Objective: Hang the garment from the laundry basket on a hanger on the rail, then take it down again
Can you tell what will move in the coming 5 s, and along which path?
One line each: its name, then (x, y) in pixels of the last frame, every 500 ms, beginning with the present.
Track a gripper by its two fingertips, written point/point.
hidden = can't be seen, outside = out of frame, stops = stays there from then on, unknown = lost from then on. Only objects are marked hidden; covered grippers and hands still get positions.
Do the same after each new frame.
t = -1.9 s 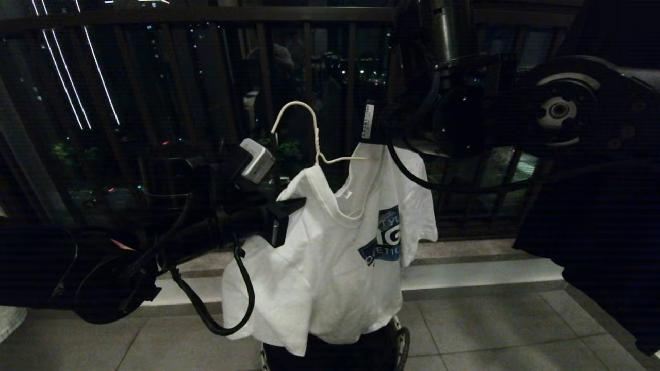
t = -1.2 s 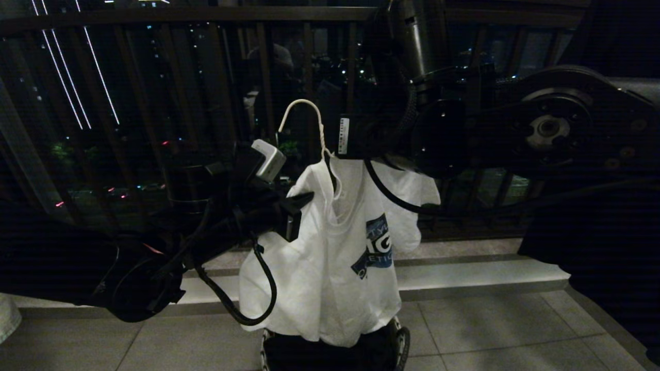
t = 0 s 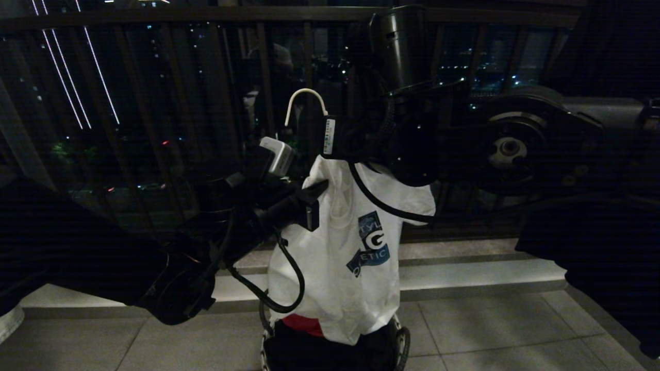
white T-shirt with blue print: (349, 248) (349, 229) (347, 225) (345, 220) (346, 211) (348, 216) (350, 227) (352, 238) (355, 251) (361, 264) (364, 274)
white wire hanger: (335, 165) (338, 153) (338, 149) (337, 143) (335, 136) (339, 142) (346, 157) (353, 172) (358, 187) (361, 202) (363, 213)
robot's left gripper: (323, 177)/(326, 178) (324, 169)/(327, 170) (322, 163)/(325, 165) (318, 159)/(322, 160) (317, 154)/(321, 155) (319, 155)/(322, 155) (326, 162)/(329, 163) (334, 189)/(336, 191) (335, 212)/(337, 214) (336, 230)/(338, 232) (338, 255)/(339, 258)
robot's right gripper: (344, 139)/(345, 139) (342, 141)/(344, 141) (328, 142)/(364, 143) (357, 152)/(403, 151) (433, 168)/(434, 168) (448, 165)/(450, 165) (464, 164)/(465, 164) (467, 161)/(468, 160) (470, 153)/(471, 152) (448, 197)/(475, 168) (453, 239)/(469, 180)

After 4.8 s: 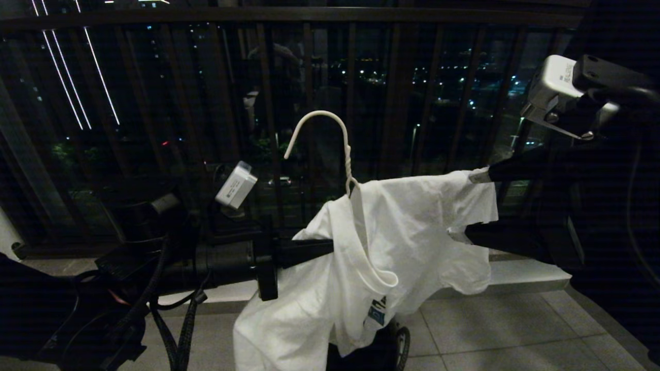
white T-shirt with blue print: (361, 270) (368, 281) (367, 291) (369, 289) (366, 284) (384, 294) (388, 300) (394, 300) (400, 300) (405, 298) (399, 277)
white wire hanger: (361, 207) (365, 222) (364, 231) (364, 227) (363, 223) (371, 228) (377, 231) (381, 229) (384, 226) (388, 221) (391, 190)
robot's left gripper: (337, 237)/(339, 240) (337, 256)/(338, 260) (337, 265)/(337, 269) (336, 261)/(336, 265) (336, 252)/(337, 256) (336, 246)/(337, 249) (332, 237)/(333, 240) (330, 234)/(332, 240) (315, 214)/(325, 240) (296, 188)/(308, 216) (266, 150)/(274, 158)
robot's right gripper: (453, 233)/(474, 181) (446, 242)/(458, 178) (423, 258)/(428, 188) (404, 263)/(408, 197) (392, 259)/(396, 194) (394, 239)/(395, 212) (394, 229)/(394, 225) (396, 228)/(396, 224) (397, 230)/(397, 225) (401, 229)/(401, 226) (405, 196)/(405, 193)

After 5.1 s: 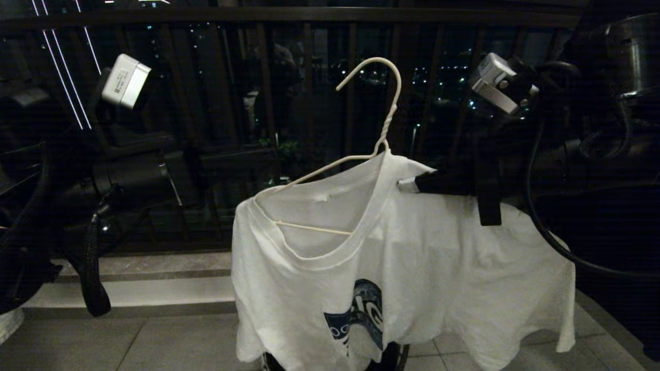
white T-shirt with blue print: (397, 272) (405, 272) (413, 273) (420, 274) (425, 277) (420, 290) (418, 298) (417, 304) (417, 307) (421, 314) (420, 316)
white wire hanger: (392, 181) (400, 180) (409, 178) (416, 178) (421, 181) (414, 198) (409, 211) (405, 218) (407, 222) (414, 232) (421, 232)
robot's left gripper: (263, 144)/(270, 149) (264, 126)/(265, 126) (251, 141)/(252, 141) (264, 144)/(266, 144) (272, 173)/(274, 173) (257, 200)/(258, 200) (257, 196)/(259, 196) (257, 195)/(259, 195) (253, 191)/(255, 191) (249, 184)/(250, 184) (248, 182)/(249, 182)
robot's right gripper: (403, 185)/(404, 183) (422, 165)/(424, 164) (429, 177)/(431, 176) (429, 181)/(431, 180) (435, 183)/(437, 181) (431, 208)/(432, 206) (427, 228)/(428, 226) (426, 228)/(427, 226) (426, 232)/(427, 229) (433, 245)/(434, 241) (453, 255)/(453, 251)

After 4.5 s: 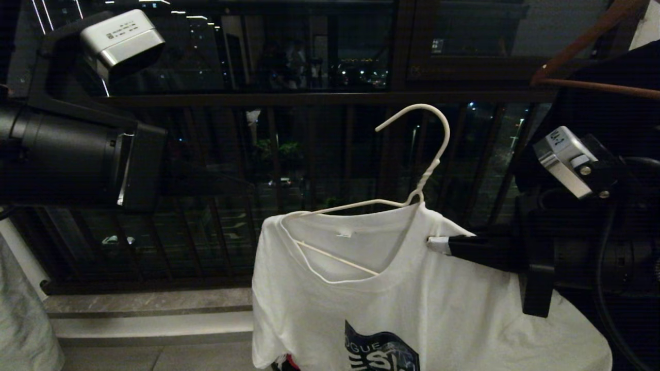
white T-shirt with blue print: (421, 314) (420, 316) (419, 318) (418, 320) (418, 322) (419, 324) (408, 317) (392, 296) (377, 272) (369, 262) (367, 265)
white wire hanger: (414, 232) (421, 232) (428, 233) (435, 233) (436, 238) (434, 243) (416, 231) (388, 194) (359, 158) (342, 143) (338, 152)
robot's left gripper: (249, 184)/(251, 184) (247, 182)/(249, 182) (249, 188)/(251, 188) (245, 177)/(247, 177) (247, 178)/(249, 178) (247, 177)/(248, 177) (229, 163)/(230, 162) (191, 137)/(193, 136) (129, 96)/(130, 94) (100, 83)/(100, 81) (89, 78)/(88, 76)
robot's right gripper: (432, 244)/(433, 240) (451, 255)/(452, 251) (463, 252)/(463, 248) (463, 253)/(464, 248) (464, 254)/(464, 249) (461, 264)/(461, 259) (450, 261)/(450, 256) (404, 210)/(407, 206) (366, 161)/(370, 159) (353, 164)/(357, 162) (346, 171)/(350, 169)

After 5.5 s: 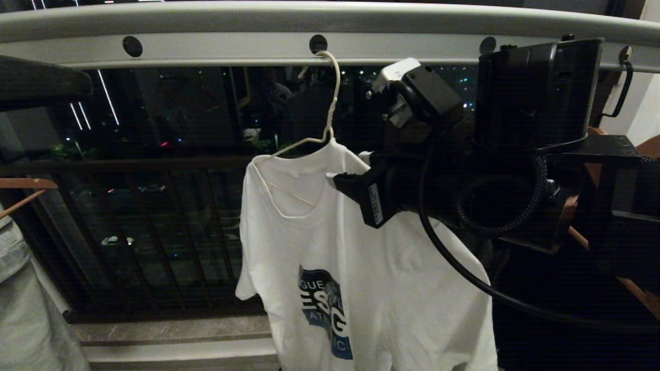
white T-shirt with blue print: (366, 269) (370, 267) (363, 266) (364, 266) (365, 264) (360, 262) stops
robot's left gripper: (93, 79)/(93, 77) (137, 102)/(138, 101) (182, 125)/(183, 124) (236, 151)/(258, 146) (276, 126)/(328, 131) (309, 114)/(369, 120) (324, 115)/(363, 120) (341, 119)/(348, 120) stops
robot's right gripper: (333, 180)/(362, 161) (342, 179)/(390, 145) (393, 150)/(426, 125) (447, 135)/(449, 134) (460, 129)/(461, 128) (468, 124)/(470, 123) (479, 117)/(480, 117) (500, 156)/(501, 155) (530, 219)/(530, 218) (496, 277)/(521, 246) (469, 270)/(500, 233)

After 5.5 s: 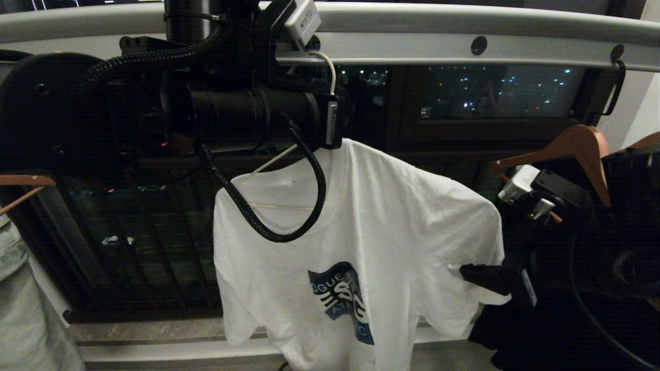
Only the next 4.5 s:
white T-shirt with blue print: (357, 260) (359, 260) (365, 259) (370, 262) (372, 264) (374, 266) (375, 268) (369, 267) (363, 267) (357, 266)
white wire hanger: (333, 157) (332, 156) (329, 152) (326, 150) (325, 149) stops
robot's left gripper: (340, 114)/(345, 115) (337, 114)/(343, 114) (333, 111)/(338, 112) (331, 107)/(336, 108) (329, 105)/(334, 106) (327, 103)/(332, 103) stops
robot's right gripper: (453, 271)/(478, 239) (468, 259)/(469, 258) (485, 272)/(486, 271) (501, 284)/(502, 283) (511, 296)/(511, 294) (516, 301)/(517, 300) (522, 312)/(523, 311) (521, 309)/(523, 305) (516, 317)/(539, 286) (540, 290)/(562, 263)

